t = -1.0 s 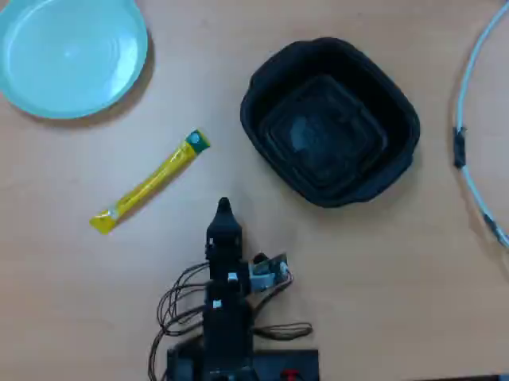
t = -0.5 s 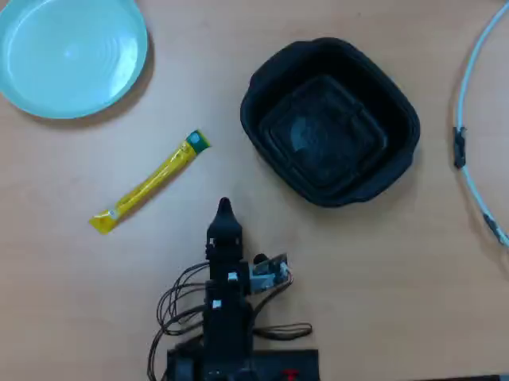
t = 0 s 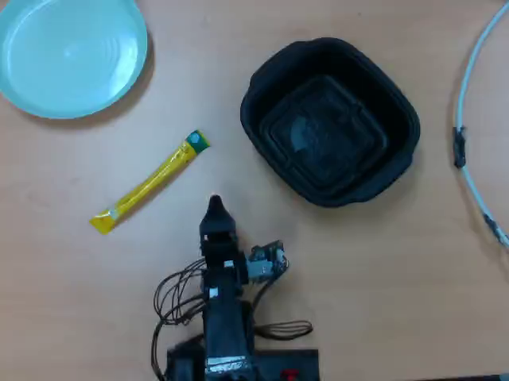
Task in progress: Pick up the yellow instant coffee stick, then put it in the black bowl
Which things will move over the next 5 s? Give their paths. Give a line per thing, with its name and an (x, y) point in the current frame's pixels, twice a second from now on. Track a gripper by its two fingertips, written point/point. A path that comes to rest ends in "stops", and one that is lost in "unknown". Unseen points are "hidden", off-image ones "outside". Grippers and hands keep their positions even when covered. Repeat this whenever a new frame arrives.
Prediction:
yellow instant coffee stick: (150, 183) (150, 183) (150, 183) (150, 183) (150, 183) (150, 183) (150, 183) (150, 183) (154, 190) (143, 190) (132, 189)
gripper: (210, 206)/(214, 239) (188, 210)/(206, 243) (167, 184)/(192, 216) (142, 164)/(171, 192) (122, 173)/(153, 195) (121, 175)/(150, 195) (124, 178)/(152, 197) (129, 181)/(151, 196) (145, 198)/(145, 198) (138, 200)/(138, 200) (126, 196)/(126, 196)

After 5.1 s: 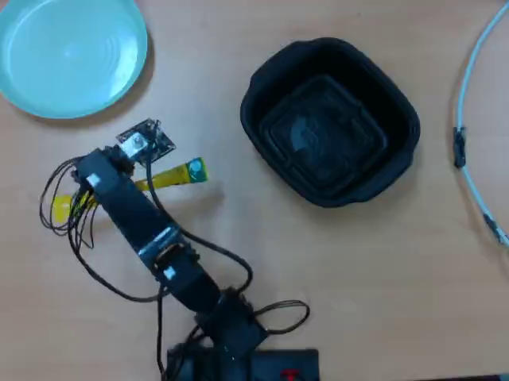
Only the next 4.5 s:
yellow instant coffee stick: (130, 189) (146, 157) (196, 123) (249, 104) (305, 120) (330, 132) (336, 132) (328, 129) stops
gripper: (123, 192)/(123, 193) (139, 159)/(139, 159) (175, 111)/(175, 112) (235, 92)/(234, 92) (297, 109)/(297, 110) (314, 119)/(314, 119) (317, 110)/(311, 122) (324, 97)/(309, 125) (300, 104)/(287, 136) (268, 160)/(256, 191)

